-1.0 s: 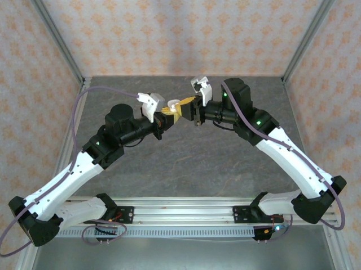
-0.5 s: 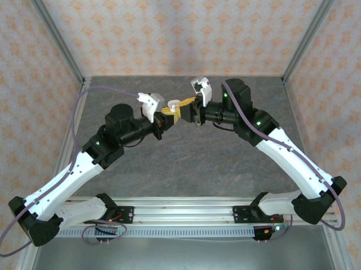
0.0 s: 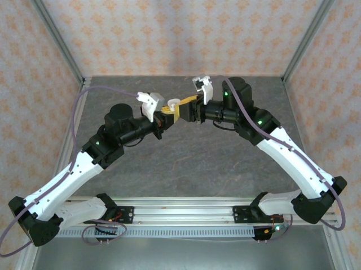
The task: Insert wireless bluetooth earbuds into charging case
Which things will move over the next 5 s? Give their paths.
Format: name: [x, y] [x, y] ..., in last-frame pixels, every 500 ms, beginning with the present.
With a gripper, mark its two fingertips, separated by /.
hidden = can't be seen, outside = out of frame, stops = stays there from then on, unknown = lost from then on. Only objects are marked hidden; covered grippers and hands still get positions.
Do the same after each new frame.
white earbud charging case: [174, 105] [173, 104] [173, 104] [173, 104] [174, 105] [176, 107] [179, 109] [181, 111] [184, 114] [181, 117] [169, 142]
robot's left gripper: [176, 111]/[177, 112] [176, 110]/[177, 111] [176, 110]/[177, 111] [175, 110]/[176, 111] [175, 110]/[176, 111] [175, 110]/[176, 111] [180, 114]/[180, 115] [184, 116]/[185, 117] [185, 119]/[186, 120] [180, 116]/[181, 117] [166, 148]/[167, 148]
robot's right gripper: [175, 111]/[179, 104] [174, 103]/[180, 96] [178, 104]/[182, 100] [179, 107]/[182, 104] [180, 106]/[182, 104] [181, 105]/[183, 103] [184, 98]/[187, 97] [178, 100]/[178, 100] [180, 108]/[181, 108] [190, 102]/[196, 100] [219, 109]/[233, 111]

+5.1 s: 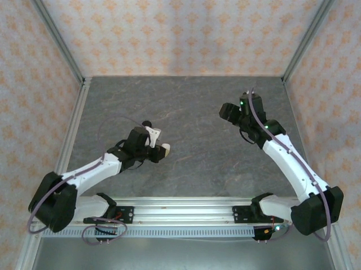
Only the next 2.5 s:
white earbud charging case: [166, 148] [166, 149] [170, 150] [174, 152] stops
robot's left gripper: [165, 151]/[166, 152] [164, 151]/[168, 152] [153, 128]/[163, 131] [116, 113]/[136, 115] [110, 122]/[130, 122] [113, 121]/[132, 121]
robot's right gripper: [222, 112]/[238, 114] [237, 117]/[257, 121] [249, 119]/[270, 124] [245, 125]/[265, 127] stops

